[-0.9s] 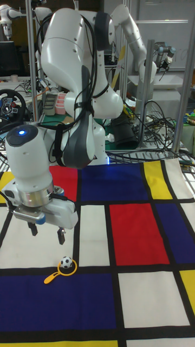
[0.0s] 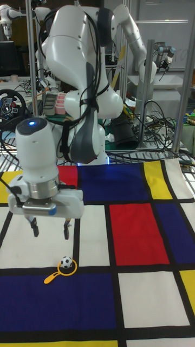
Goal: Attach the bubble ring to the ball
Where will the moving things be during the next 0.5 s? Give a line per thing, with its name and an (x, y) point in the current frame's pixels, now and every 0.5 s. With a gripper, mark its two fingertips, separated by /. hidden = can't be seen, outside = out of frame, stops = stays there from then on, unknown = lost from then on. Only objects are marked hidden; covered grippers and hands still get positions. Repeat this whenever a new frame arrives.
robot gripper: (37, 236)/(67, 239) (48, 225)/(78, 228)

